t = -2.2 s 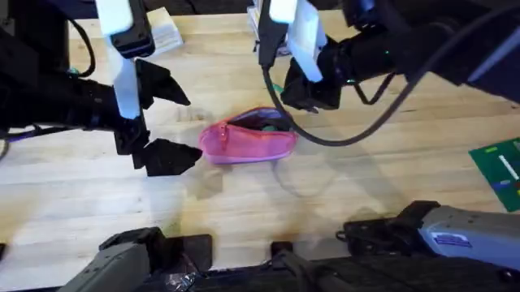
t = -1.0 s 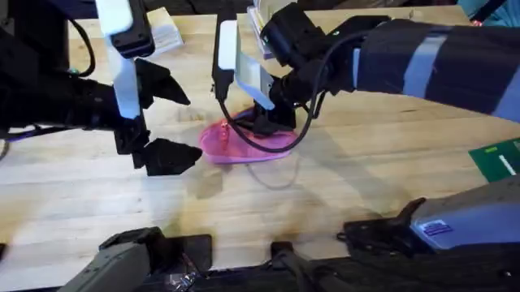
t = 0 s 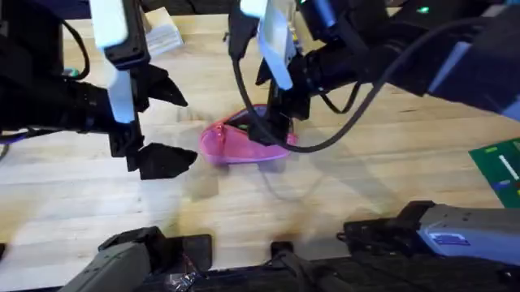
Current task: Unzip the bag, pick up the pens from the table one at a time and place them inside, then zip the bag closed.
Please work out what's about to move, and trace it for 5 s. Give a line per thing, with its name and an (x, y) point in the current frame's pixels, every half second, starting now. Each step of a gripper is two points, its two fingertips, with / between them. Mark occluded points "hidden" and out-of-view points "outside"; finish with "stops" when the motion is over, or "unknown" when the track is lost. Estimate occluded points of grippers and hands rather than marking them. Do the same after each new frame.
robot's left gripper: (188, 102)/(199, 147) (178, 114)/(184, 153) (182, 116)/(184, 150) (185, 116)/(187, 150) (184, 116)/(187, 149) (184, 115)/(187, 149) (184, 115)/(187, 149) (184, 115)/(187, 149) (184, 115)/(187, 148) (184, 115)/(187, 148) (189, 105)/(194, 138)
robot's right gripper: (245, 126)/(254, 84) (239, 108)/(266, 75) (220, 122)/(254, 98) (214, 119)/(254, 110) (205, 132)/(247, 125) (195, 135)/(239, 127) (195, 141)/(238, 132) (201, 135)/(230, 129) (217, 128)/(219, 128) (218, 127)/(218, 127) (215, 114)/(215, 114)

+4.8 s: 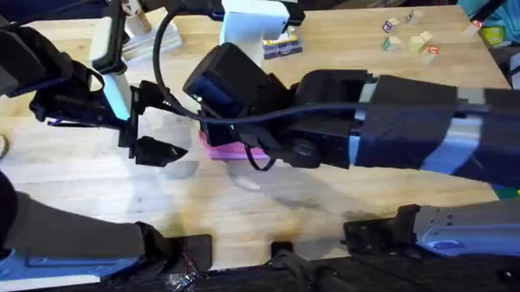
pink zippered pencil bag: (247, 135) (248, 131) (248, 131) (249, 131) (252, 132) (259, 130) (262, 131) (261, 131) stops
robot's left gripper: (186, 113)/(189, 146) (206, 103)/(208, 138) (212, 106)/(214, 138) (219, 119)/(219, 119) (219, 119)/(219, 119) (222, 119)/(222, 119) (225, 118)/(225, 118) (222, 120)/(222, 120) (222, 120)/(222, 120) (222, 107)/(222, 133) (220, 102)/(221, 135)
robot's right gripper: (215, 115)/(215, 115) (219, 107)/(219, 107) (219, 107)/(219, 107) (220, 107)/(220, 107) (255, 106)/(256, 106) (301, 101)/(301, 101) (319, 108)/(319, 108) (336, 128)/(336, 128) (318, 101)/(359, 107) (330, 94)/(374, 98) (331, 92)/(377, 96)

